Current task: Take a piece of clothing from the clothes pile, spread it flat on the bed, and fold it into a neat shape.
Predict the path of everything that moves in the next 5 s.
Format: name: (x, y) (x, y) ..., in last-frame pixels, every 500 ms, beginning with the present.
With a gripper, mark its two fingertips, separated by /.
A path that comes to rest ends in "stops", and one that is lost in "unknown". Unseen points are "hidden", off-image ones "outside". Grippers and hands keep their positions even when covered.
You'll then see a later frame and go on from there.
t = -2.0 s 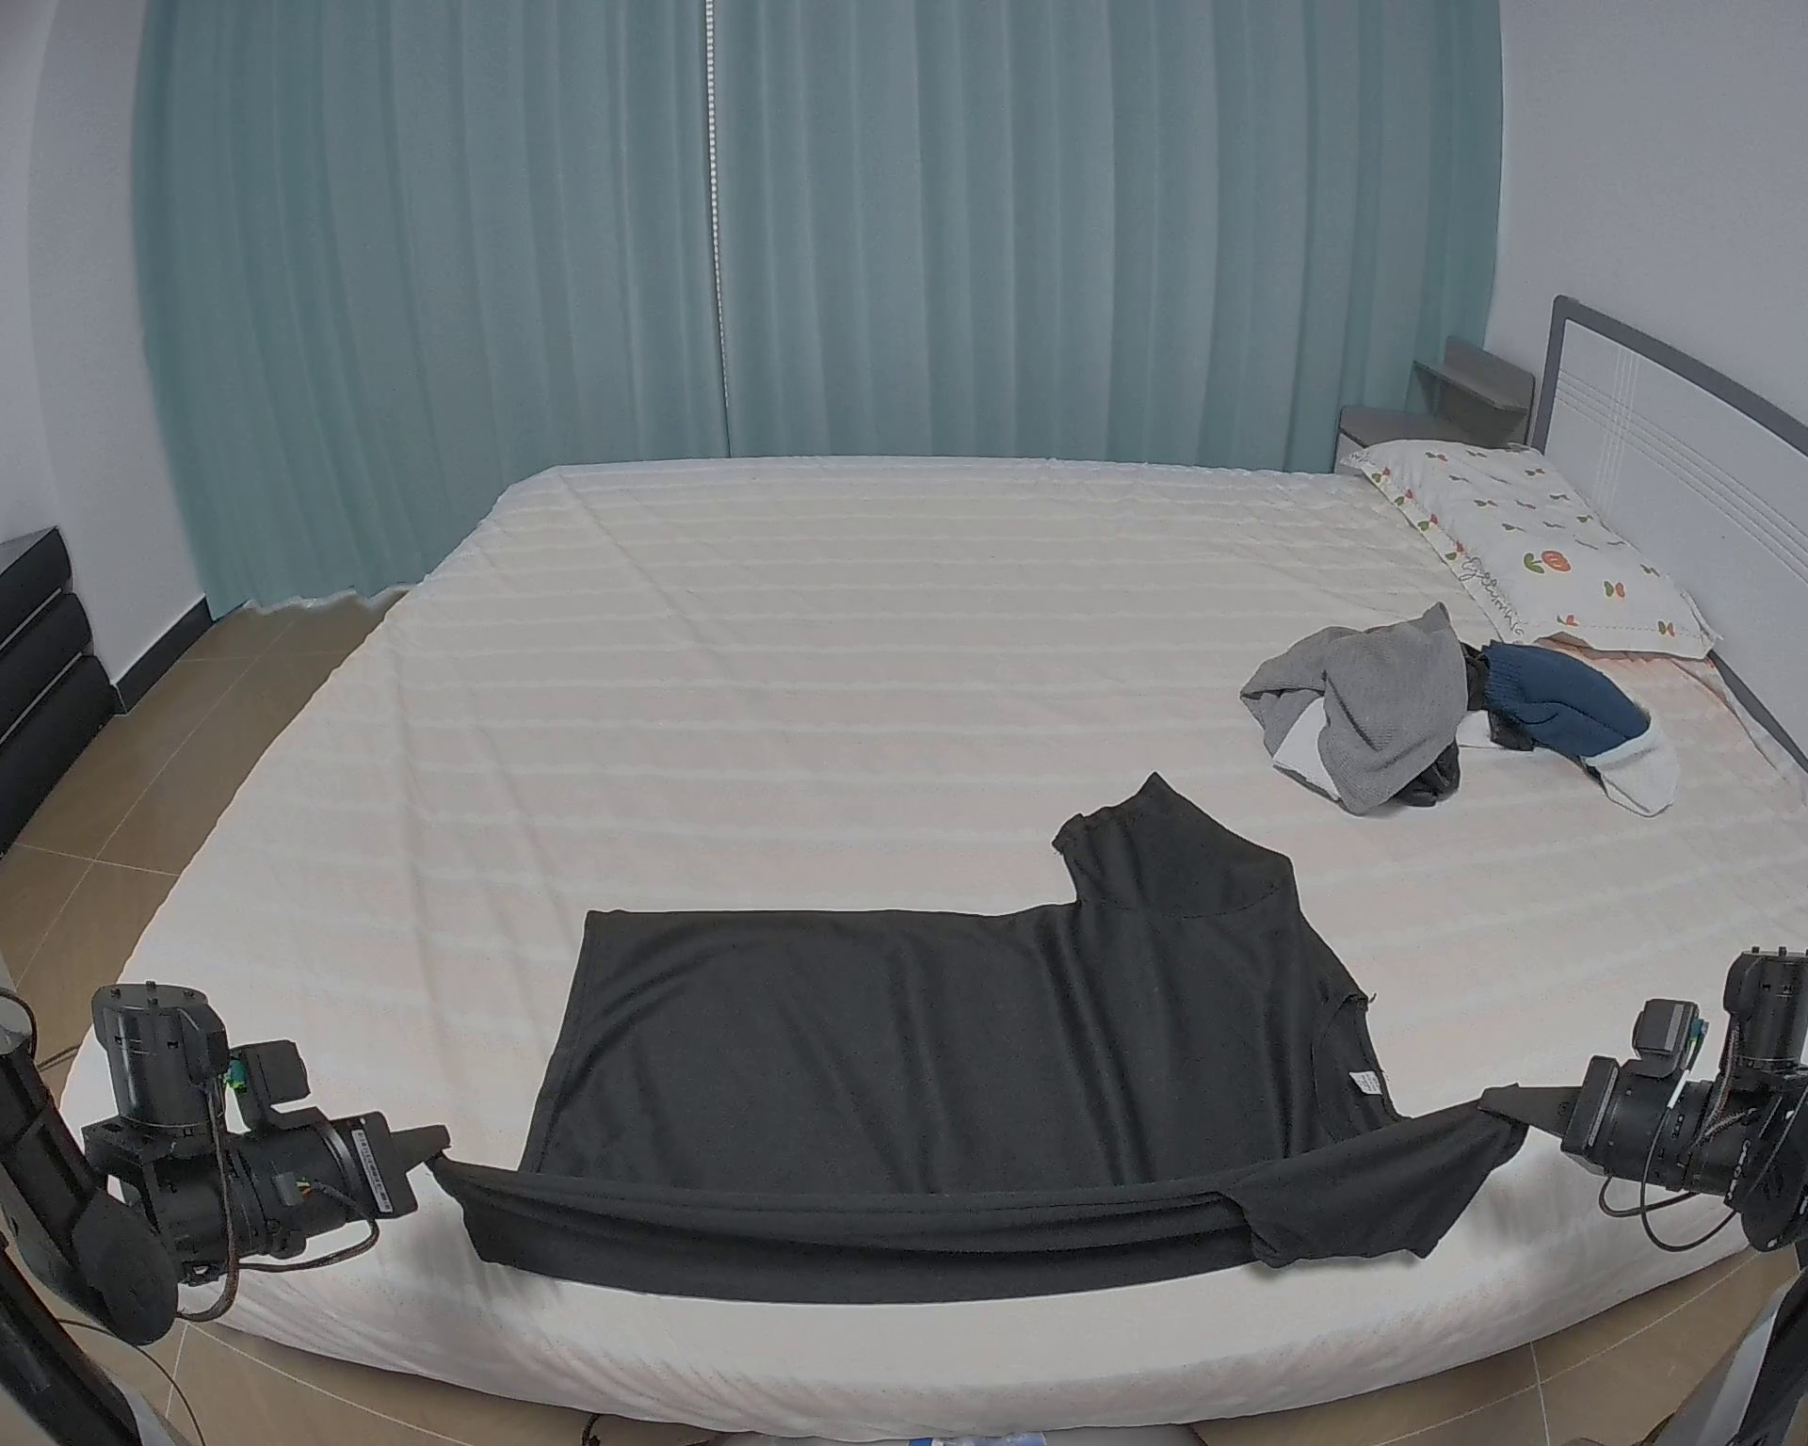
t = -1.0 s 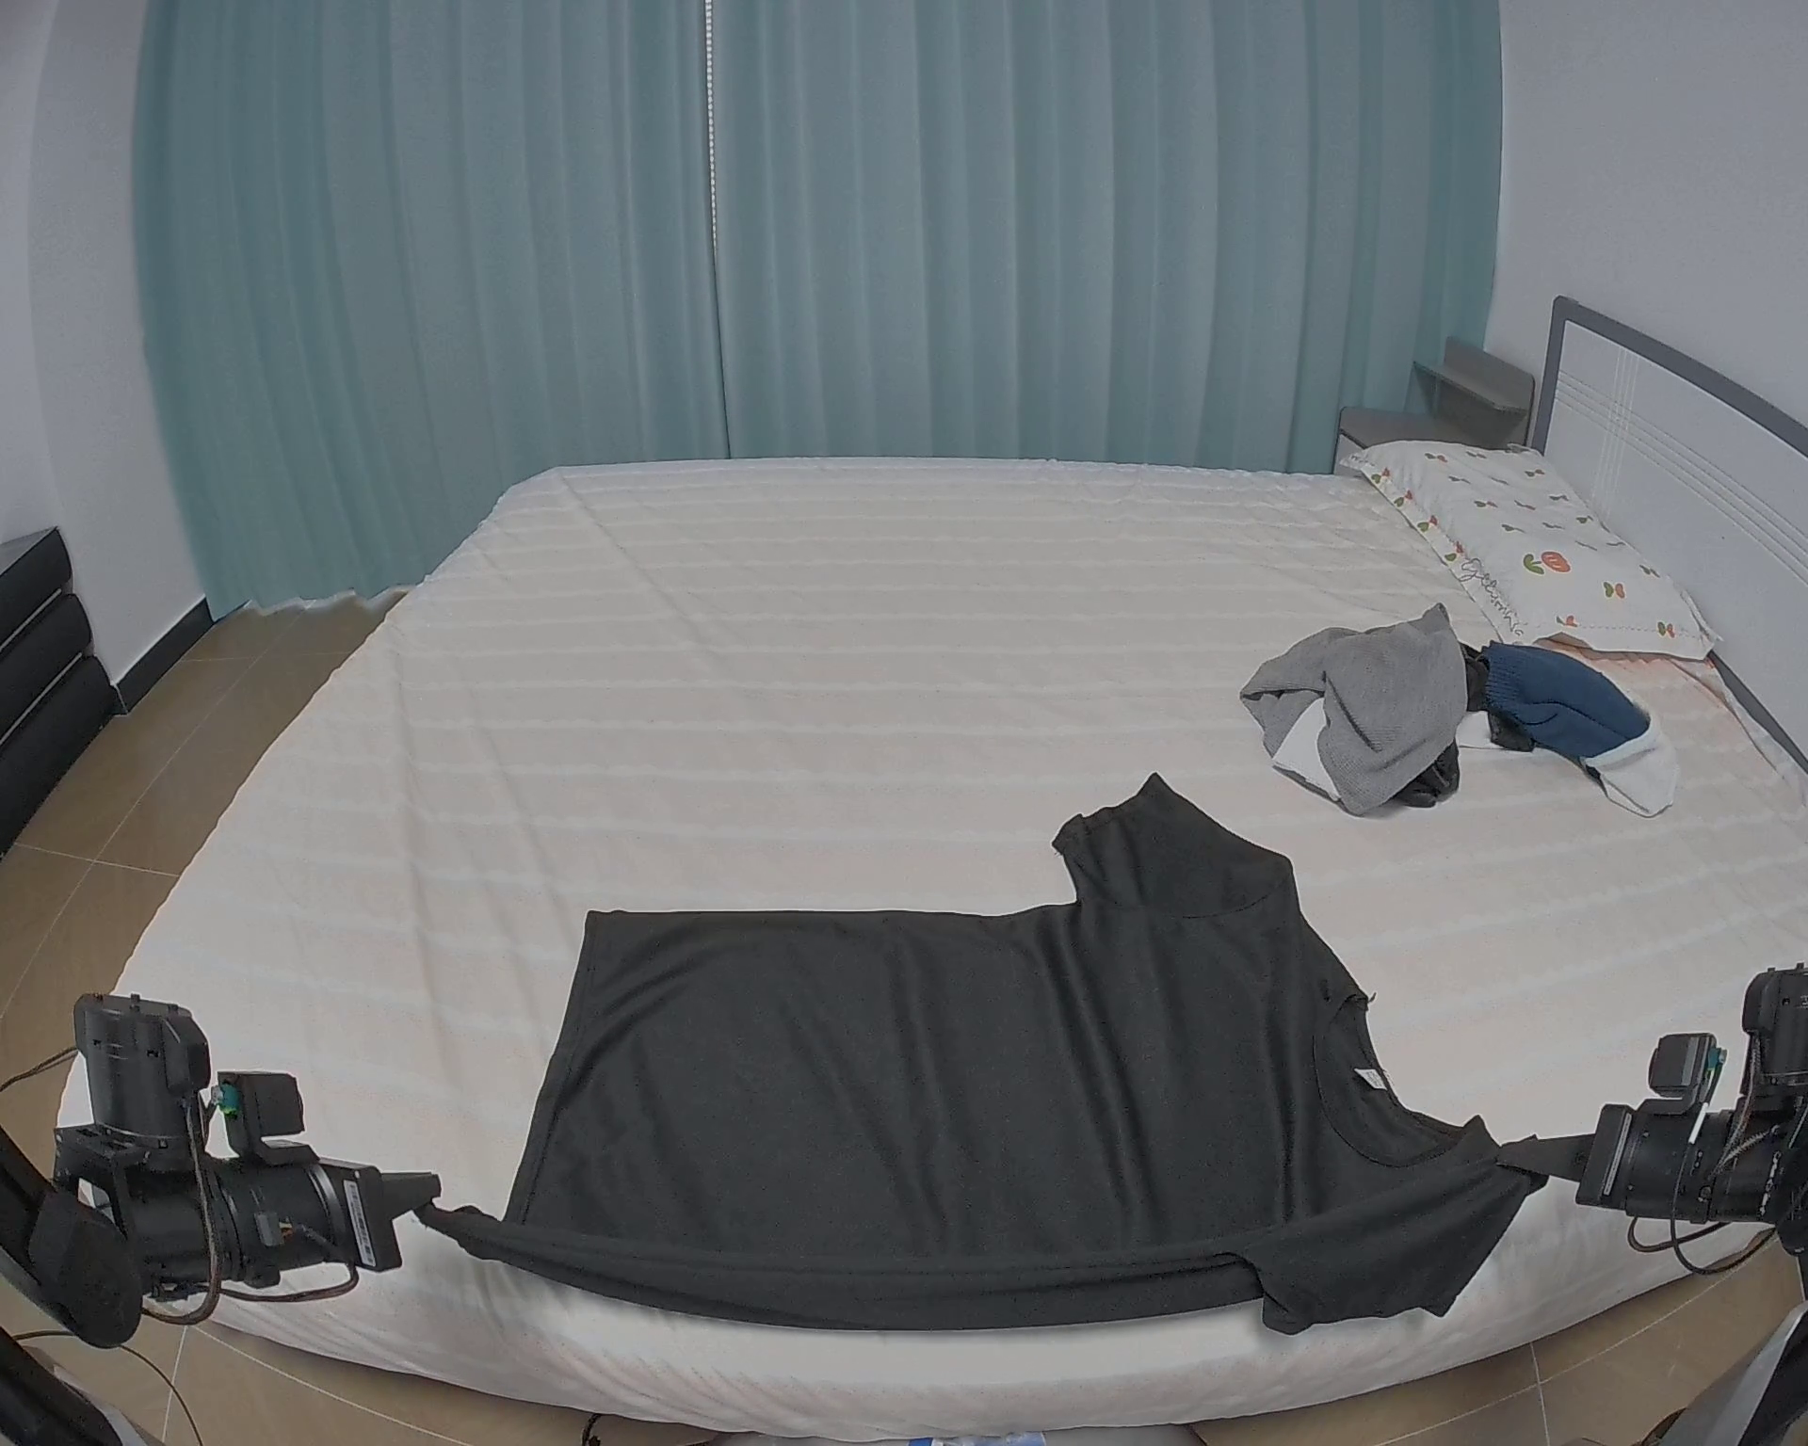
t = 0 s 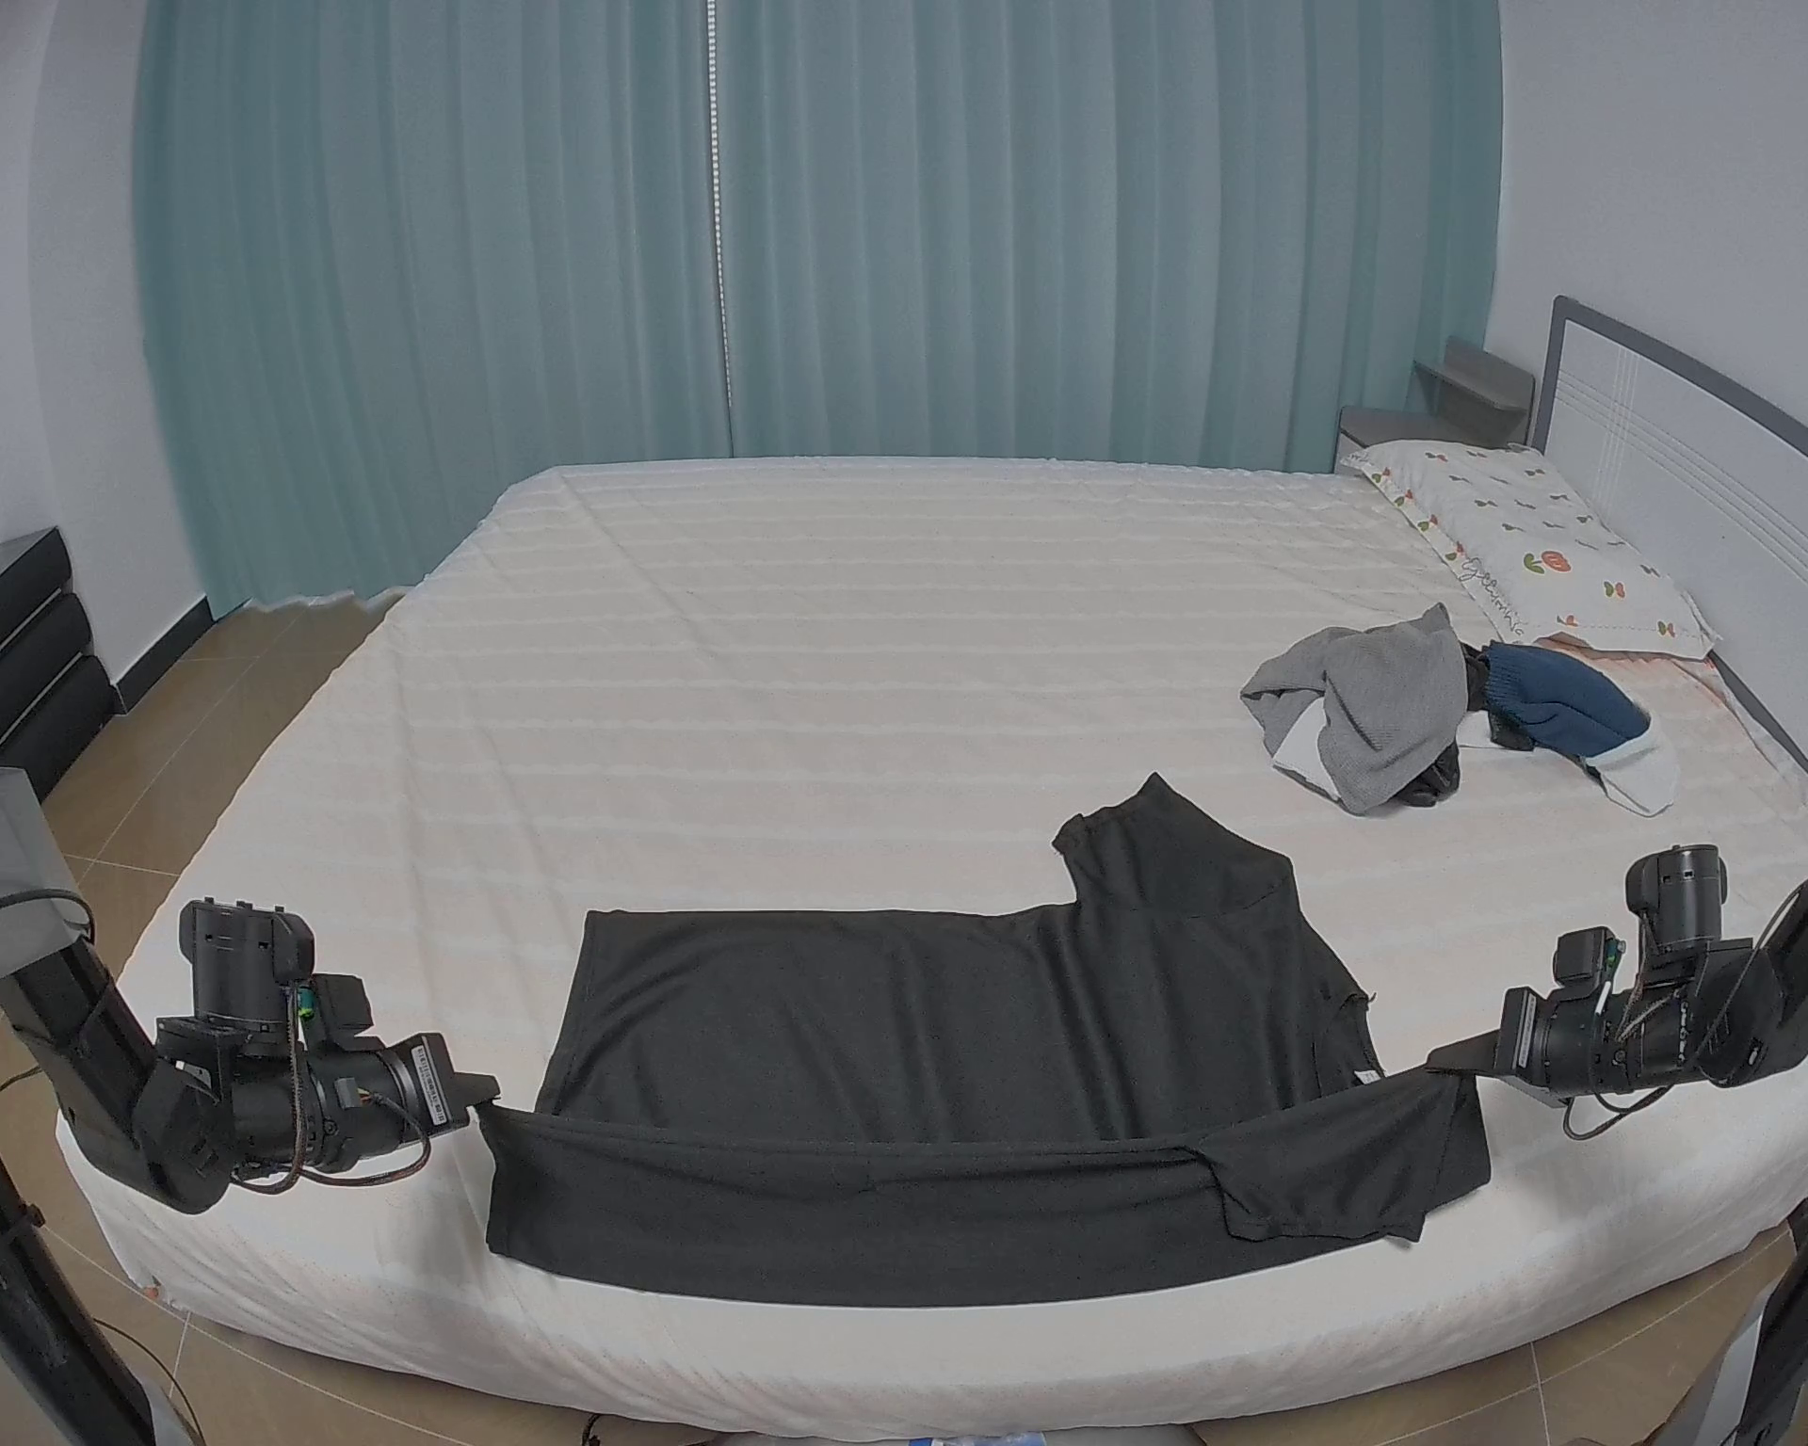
black T-shirt: (977, 1079) (977, 1079) (975, 1079) (975, 1079) (955, 1079) (940, 1097) (931, 1106) stops
robot's left gripper: (492, 1091)/(498, 1089) (518, 1107)/(524, 1105) (502, 1120)/(563, 1088) (474, 1133)/(554, 1071) (480, 1129)/(560, 1062) (479, 1101)/(551, 1022) (481, 984)/(552, 903) (523, 926)/(592, 859) (539, 943)/(593, 892) (551, 905)/(555, 901) (518, 885)/(522, 881)
robot's right gripper: (1433, 1048)/(1436, 1050) (1395, 1044)/(1398, 1046) (1359, 1040)/(1406, 1065) (1373, 991)/(1428, 1062) (1378, 967)/(1424, 1050) (1376, 975)/(1423, 1058) (1375, 977)/(1423, 1059) (1368, 987)/(1417, 1068) (1374, 982)/(1424, 1063) (1359, 888)/(1412, 968) (1257, 795)/(1322, 865)

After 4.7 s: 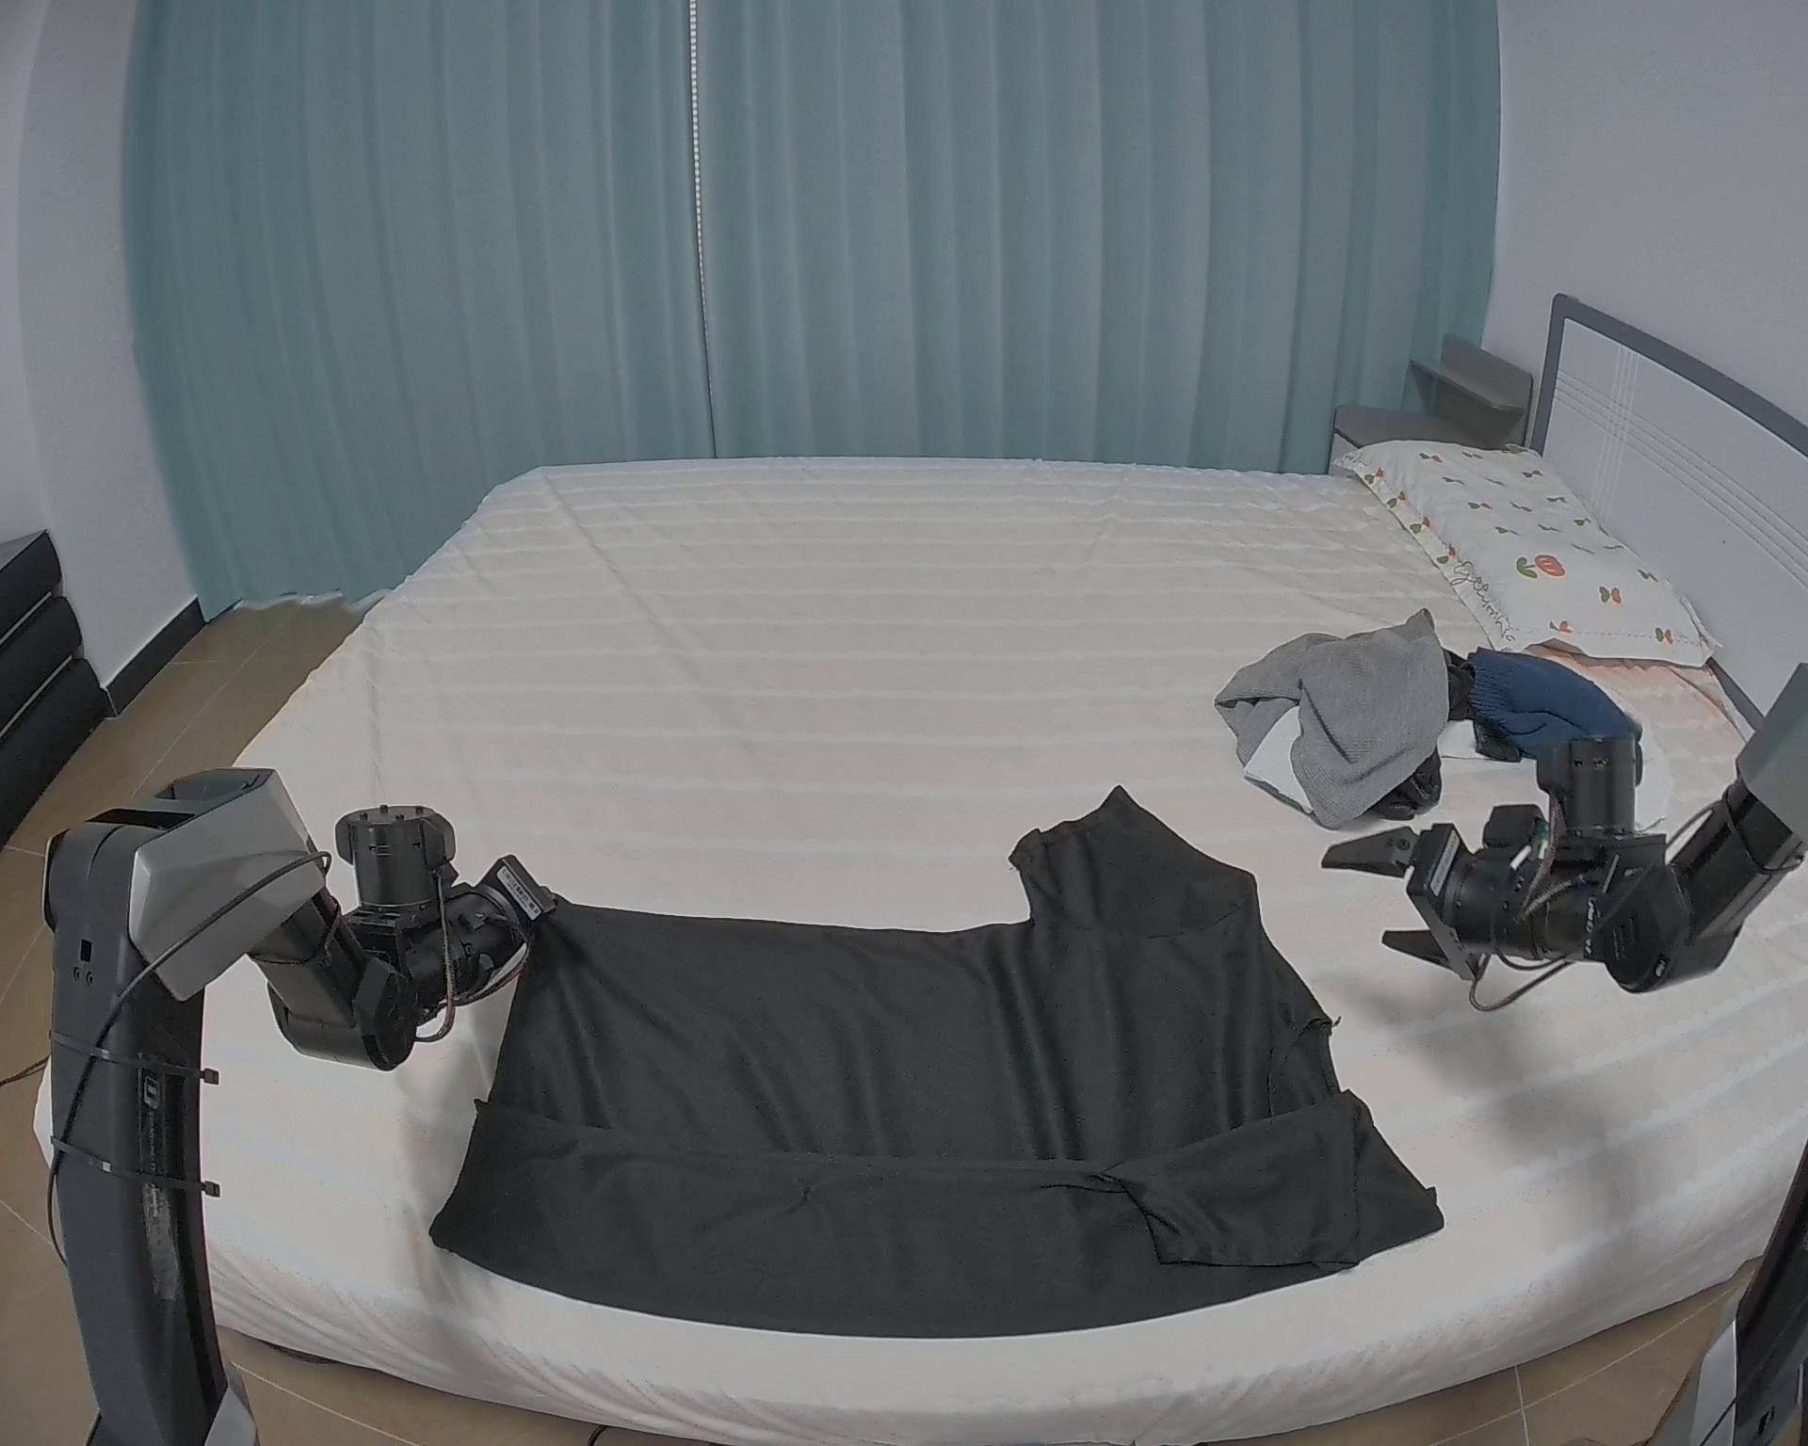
robot's left gripper: (540, 899)/(544, 895) (504, 877)/(508, 872) (499, 873)/(502, 868) (499, 871)/(503, 867) (498, 873)/(502, 868) (499, 872)/(502, 868) (499, 872)/(503, 867) (481, 856)/(484, 852) (479, 883)/(483, 879) (462, 914)/(467, 912) (458, 981)/(463, 980)
robot's right gripper: (1322, 834)/(1380, 912) (1224, 801)/(1295, 860) (1198, 826)/(1244, 858) (1231, 838)/(1236, 842) (1245, 832)/(1254, 839) (1195, 837)/(1264, 883) (1235, 852)/(1239, 855) (1271, 798)/(1275, 801) (1288, 836)/(1292, 840) (1308, 889)/(1312, 891) (1321, 970)/(1326, 972)

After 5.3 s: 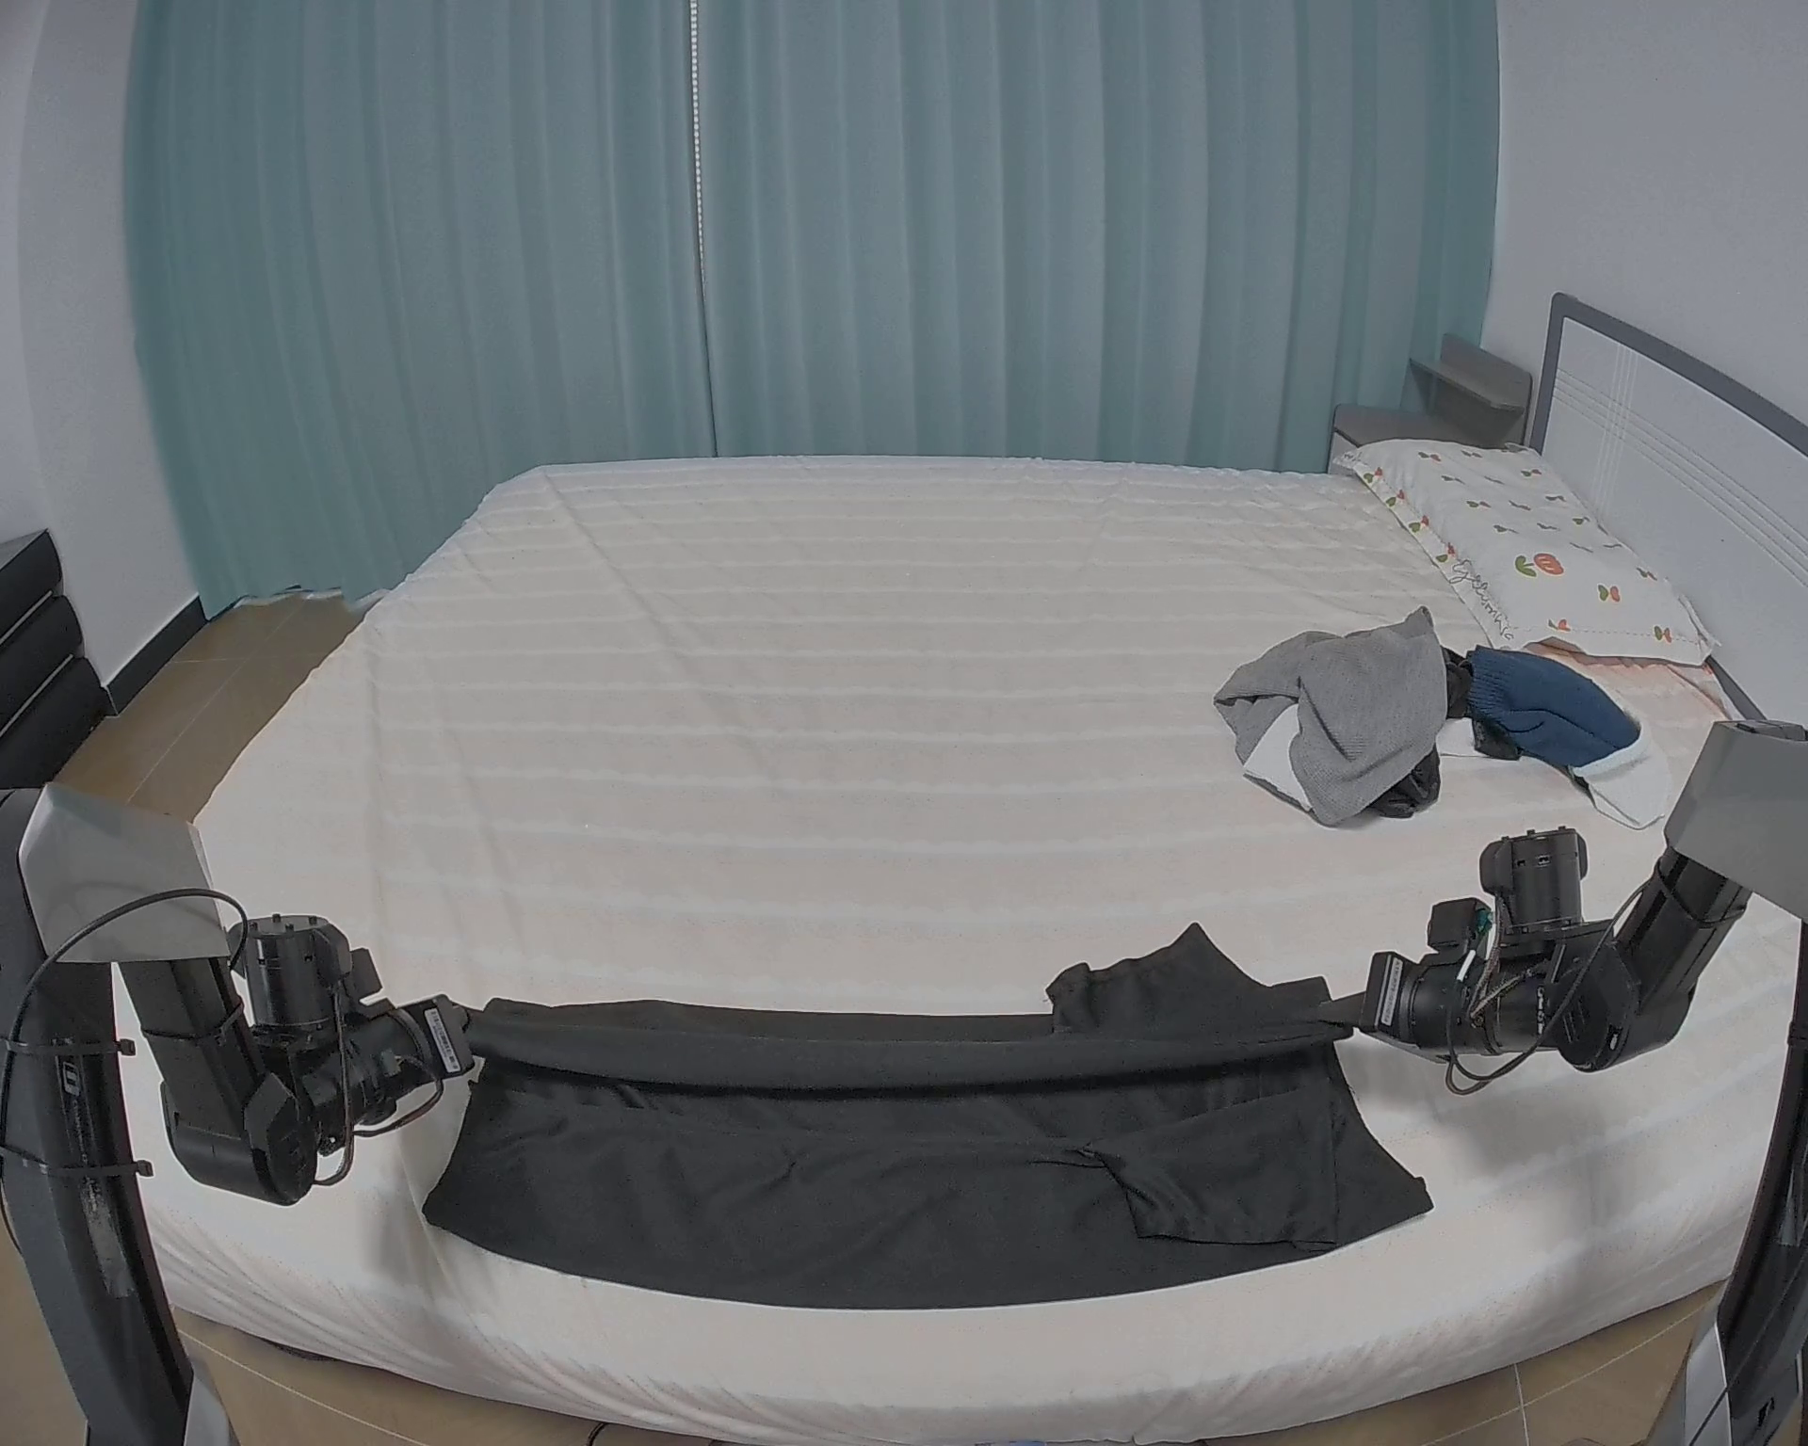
robot's left gripper: (451, 1024)/(456, 1023) (448, 1080)/(453, 1079) (405, 1096)/(496, 1083) (392, 1031)/(481, 984) (461, 998)/(531, 919) (476, 1039)/(544, 964) (482, 1011)/(486, 1006) (463, 1004)/(466, 1000) stops
robot's right gripper: (1331, 1006)/(1336, 1007) (1346, 1071)/(1351, 1072) (1310, 1030)/(1388, 1057) (1295, 959)/(1364, 1025) (1286, 964)/(1347, 1043) (1295, 972)/(1355, 1052) (1296, 967)/(1356, 1047) (1292, 950)/(1350, 1035) (1280, 959)/(1340, 1042) (1319, 990)/(1322, 994) (1338, 948)/(1340, 953)

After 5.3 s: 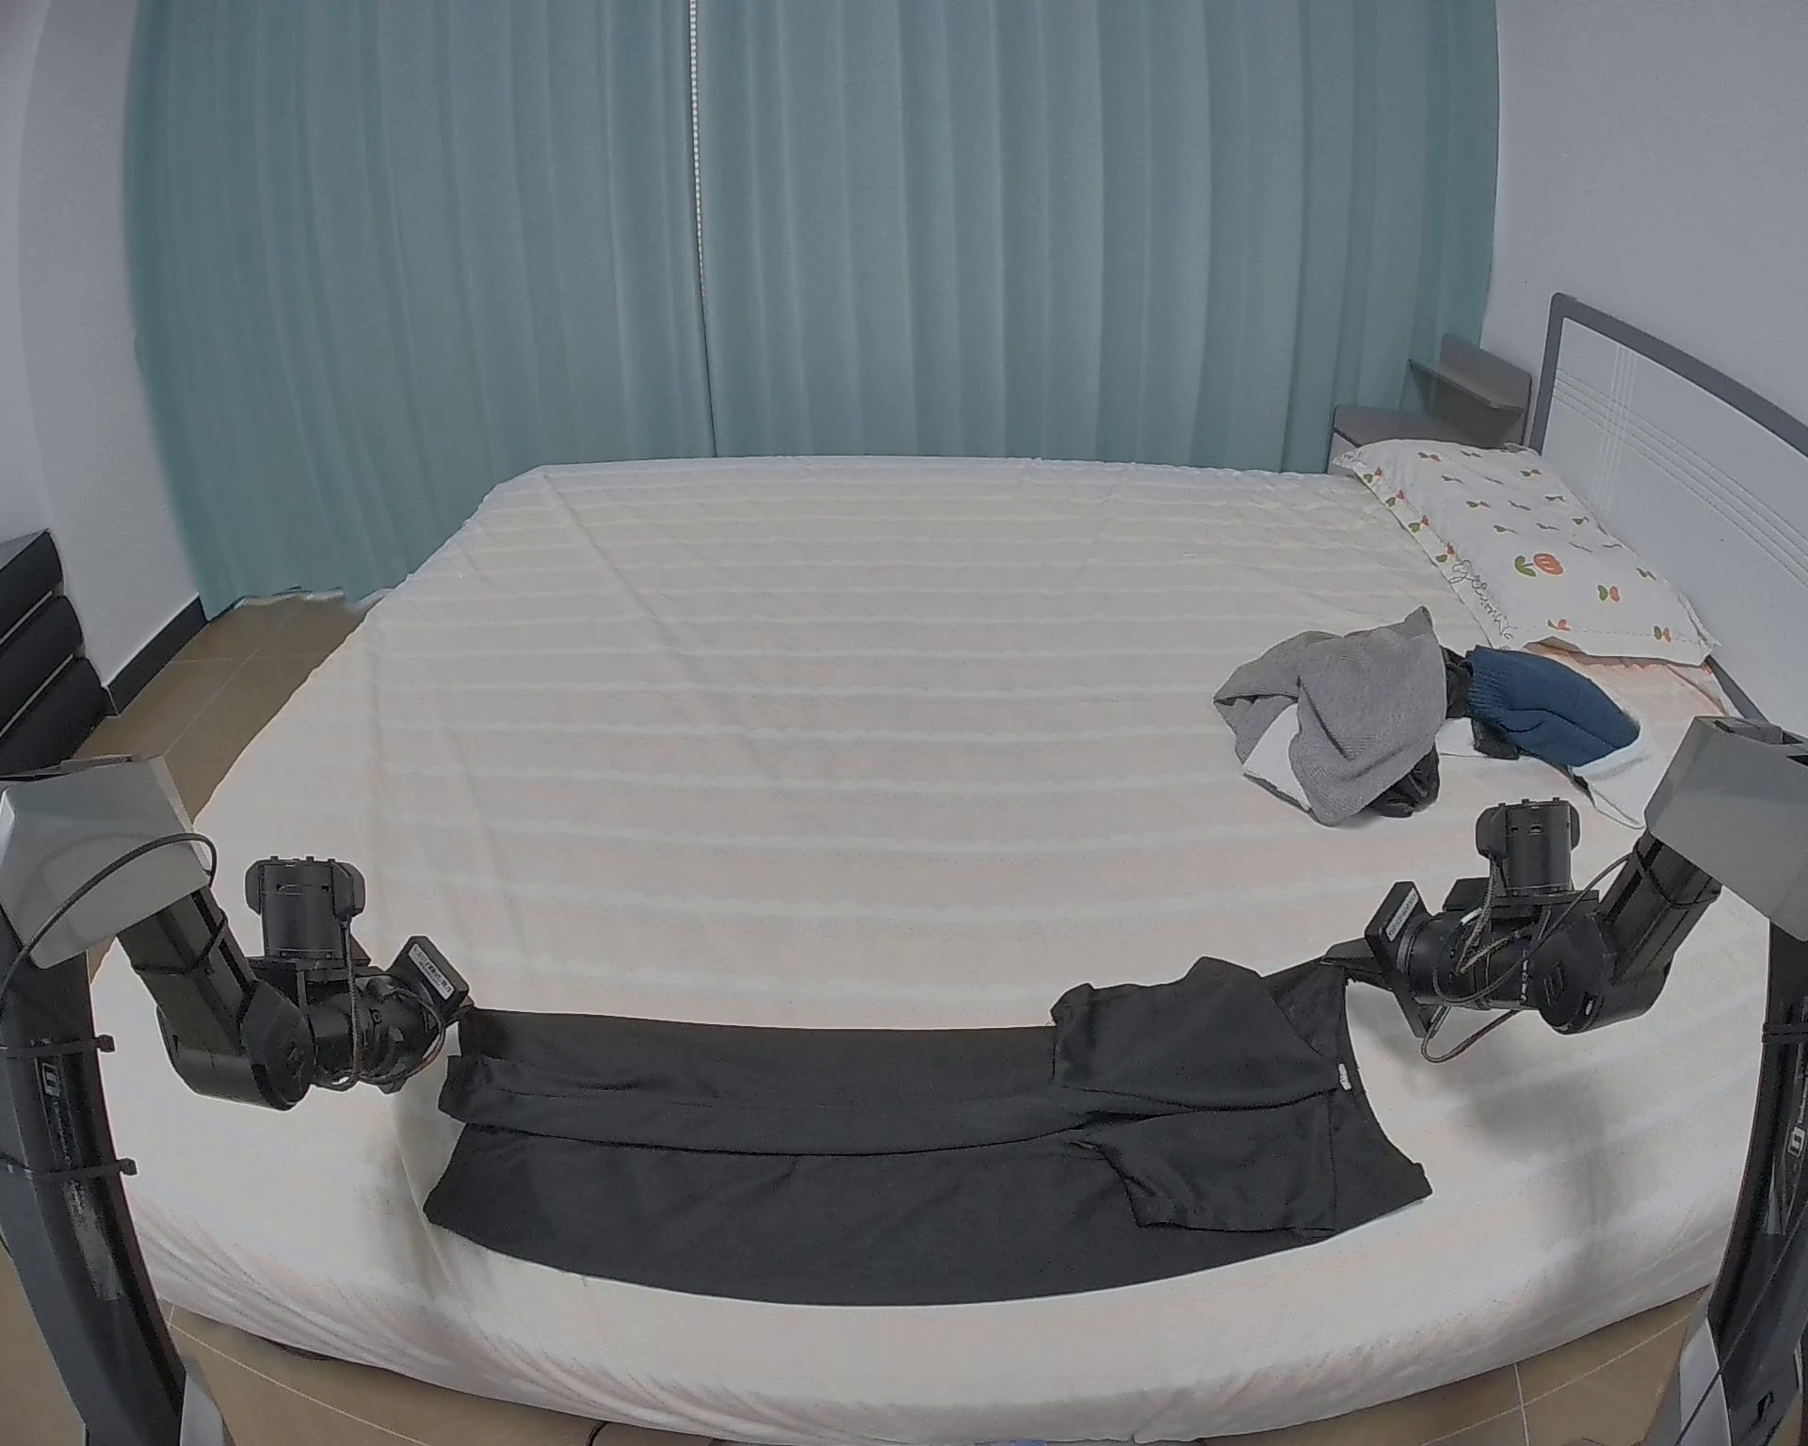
robot's left gripper: (465, 1007)/(469, 1002) (441, 1047)/(499, 969) (434, 1042)/(495, 956) (437, 1055)/(499, 969) (435, 1050)/(497, 965) (430, 1044)/(493, 957) (430, 1045)/(493, 959) (431, 1046)/(494, 960) (428, 1044)/(491, 958) (405, 1030)/(468, 939) (416, 1120)/(488, 1033)
robot's right gripper: (1335, 945)/(1338, 950) (1317, 913)/(1362, 995) (1259, 945)/(1322, 1001) (1238, 997)/(1303, 1037) (1285, 1032)/(1288, 1034) (1312, 1035)/(1319, 1039) (1253, 988)/(1314, 1026) (1275, 1037)/(1280, 1040) (1300, 1042)/(1303, 1044) (1312, 1064)/(1332, 1076) (1325, 1040)/(1382, 1084)

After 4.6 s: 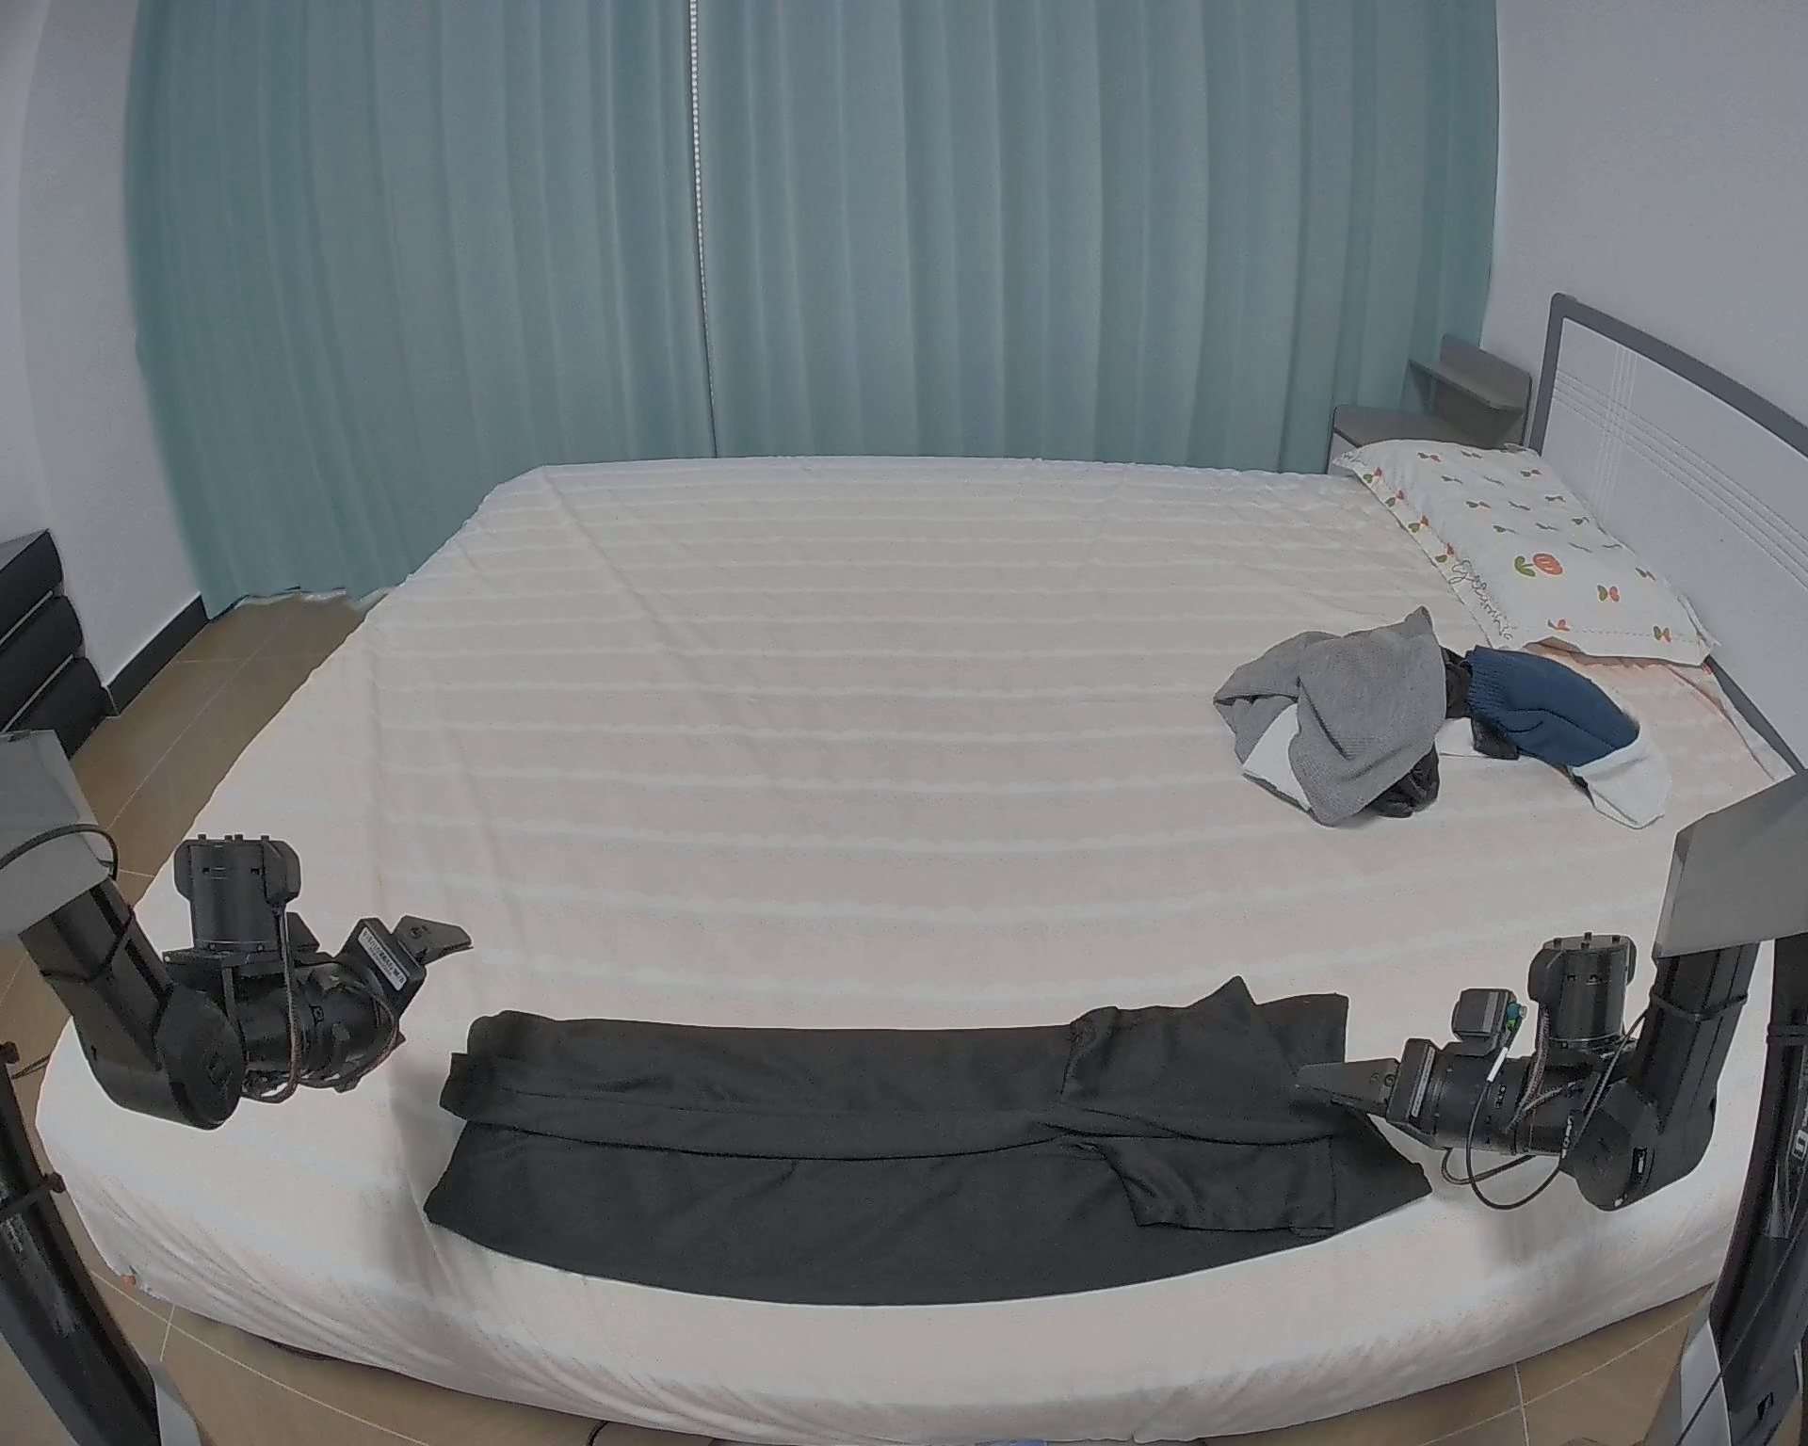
black T-shirt: (929, 1144) (929, 1144) (929, 1144) (929, 1144) (929, 1145) (929, 1147) (929, 1147) (929, 1147) (929, 1145) (918, 1110) (906, 1073)
robot's left gripper: (399, 1043)/(463, 952) (420, 1121)/(493, 1035) (442, 1071)/(513, 986) (477, 1061)/(490, 1047) (437, 1065)/(441, 1060) (422, 1077)/(426, 1072) (420, 1076)/(424, 1071) (420, 1074)/(424, 1069) (420, 1069)/(424, 1064) (415, 961)/(418, 956) (433, 869)/(436, 863)
robot's right gripper: (1302, 1060)/(1343, 1085) (1335, 1033)/(1393, 1088) (1316, 1036)/(1382, 1101) (1304, 1041)/(1371, 1104) (1316, 1039)/(1384, 1114) (1299, 1044)/(1360, 1146) (1253, 1038)/(1314, 1147) (1233, 1022)/(1291, 1132) (1265, 1081)/(1268, 1088) (1267, 949)/(1270, 955) (1252, 819)/(1255, 825)

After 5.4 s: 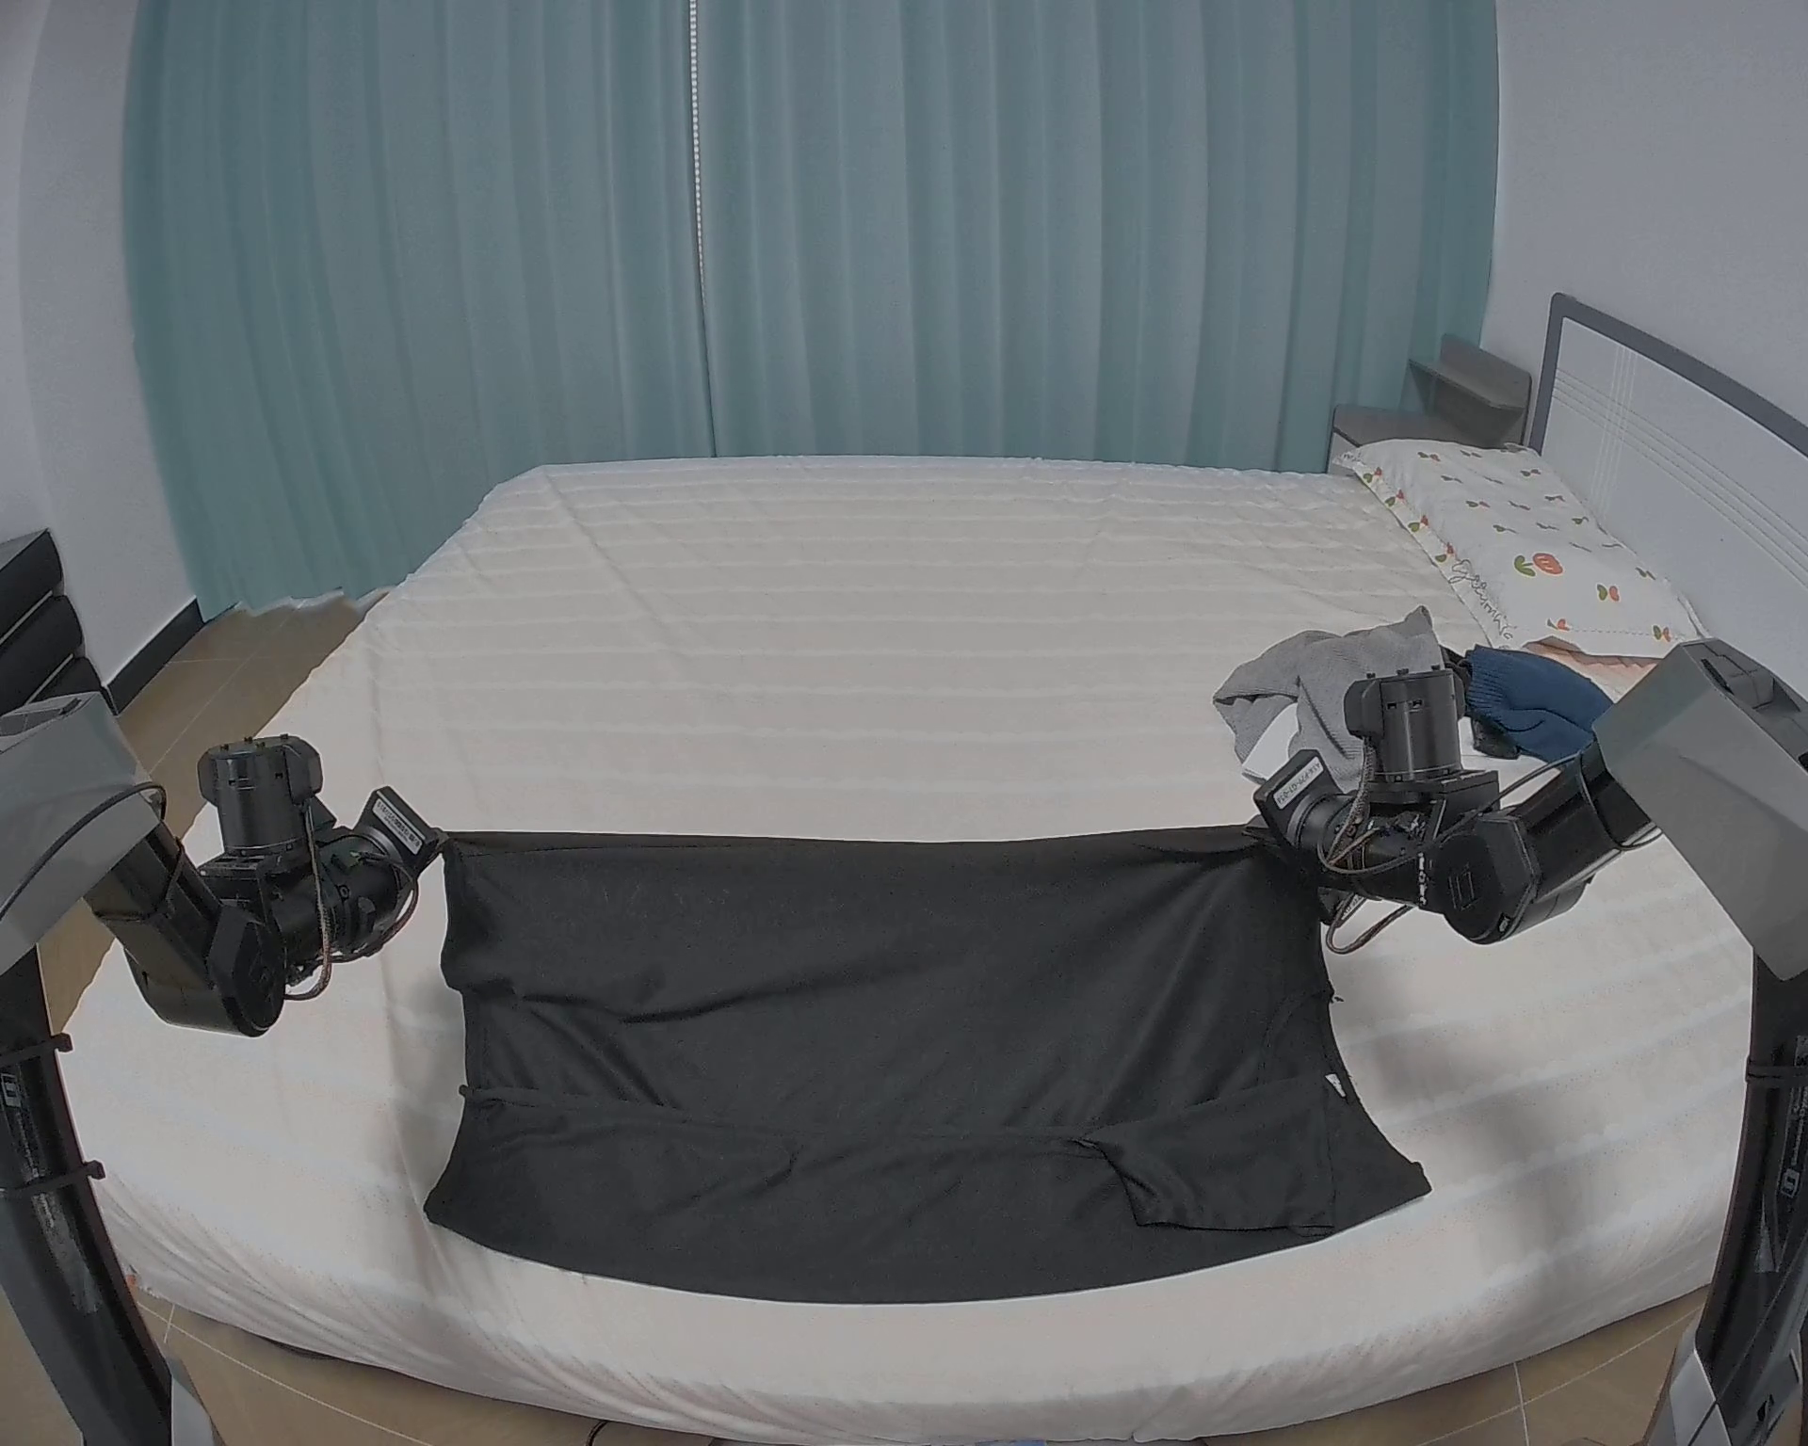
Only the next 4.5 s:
black T-shirt: (901, 1053) (904, 1057) (916, 1088) (926, 1118) stops
robot's left gripper: (439, 844)/(442, 839) (437, 842)/(440, 837) (438, 939)/(441, 935) (441, 1036)/(445, 1032) (406, 1105)/(484, 1041) (405, 1024)/(475, 943) (489, 1010)/(558, 928) (512, 1004)/(524, 990) (490, 1004)/(494, 1000) (477, 997)/(480, 992)
robot's right gripper: (1264, 814)/(1267, 820) (1270, 831)/(1273, 836) (1292, 937)/(1296, 942) (1284, 1049)/(1289, 1053) (1253, 993)/(1334, 1071) (1312, 893)/(1379, 990) (1327, 883)/(1379, 979) (1328, 912)/(1380, 1007) stops

